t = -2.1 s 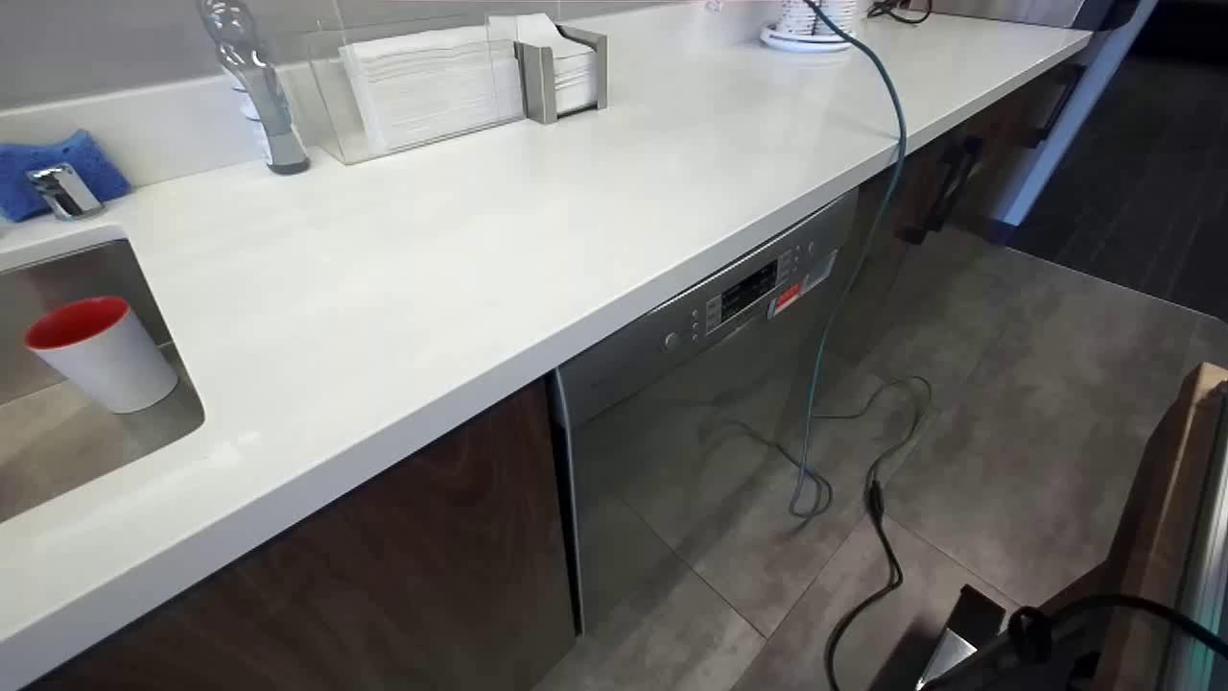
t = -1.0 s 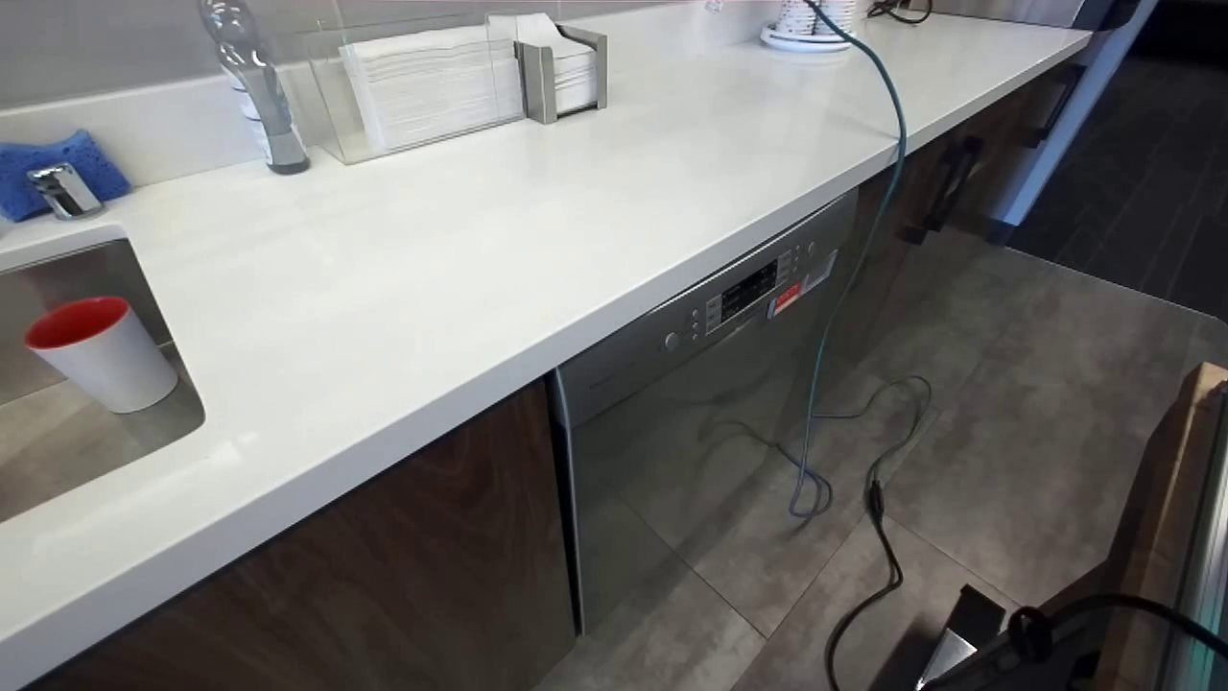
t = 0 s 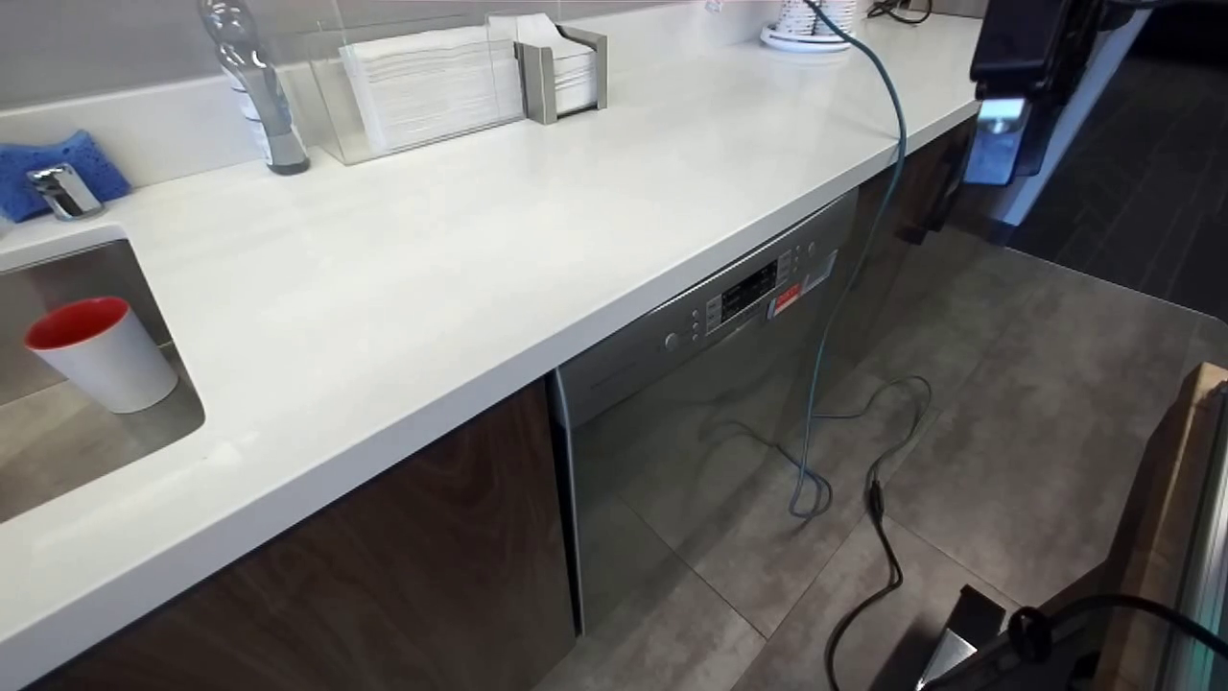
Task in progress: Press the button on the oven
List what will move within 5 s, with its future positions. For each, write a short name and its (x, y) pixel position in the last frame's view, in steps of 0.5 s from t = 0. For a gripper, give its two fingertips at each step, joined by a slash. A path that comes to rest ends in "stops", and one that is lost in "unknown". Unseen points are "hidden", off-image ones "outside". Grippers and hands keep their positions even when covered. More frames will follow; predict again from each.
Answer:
gripper: (1016, 170)/(984, 180) (911, 237)/(870, 260) (852, 270)/(807, 296) (844, 311)/(800, 339) (858, 299)/(805, 320) (872, 275)/(811, 284) (871, 286)/(813, 294) (872, 286)/(813, 294) (884, 326)/(825, 340) (855, 341)/(798, 361) (813, 338)/(760, 361)

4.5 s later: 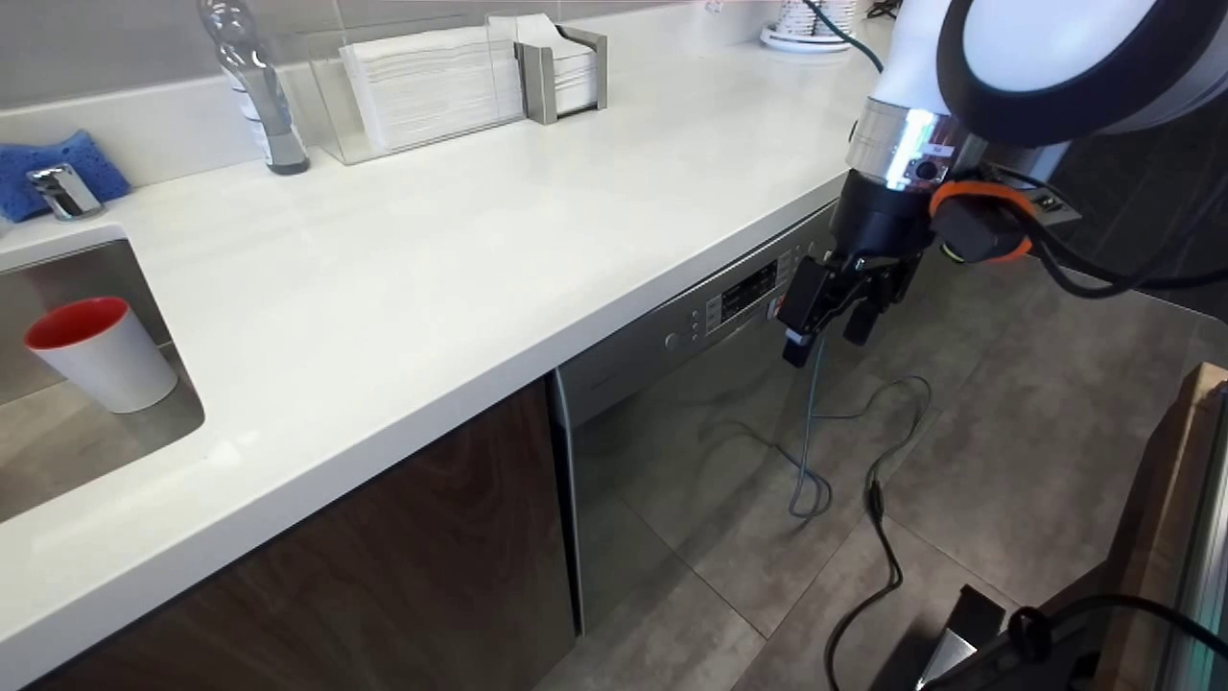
gripper: (851, 341)/(795, 361) (810, 338)/(757, 361) (769, 340)/(731, 358) (745, 339)/(735, 344) (726, 334)/(725, 335) (720, 332)/(719, 332) (713, 331)/(713, 331) (709, 325)/(709, 325) stops

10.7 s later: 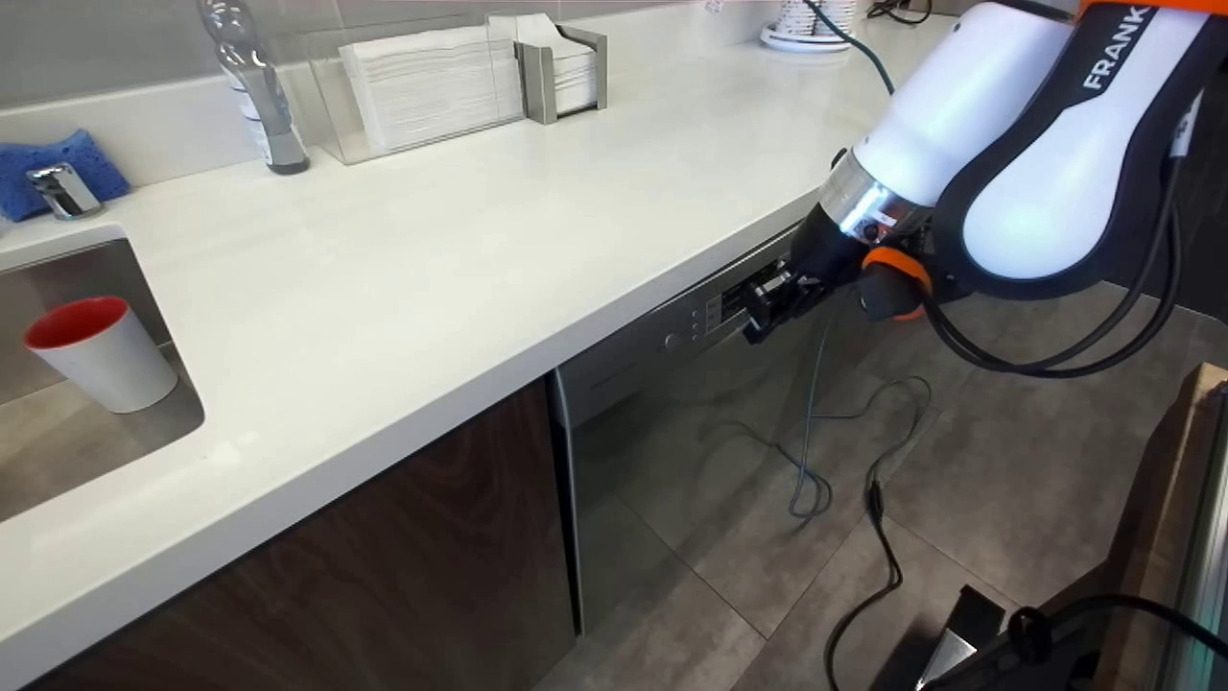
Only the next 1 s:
gripper: (753, 338)/(749, 339) (808, 343)/(776, 353) (865, 309)/(808, 332)

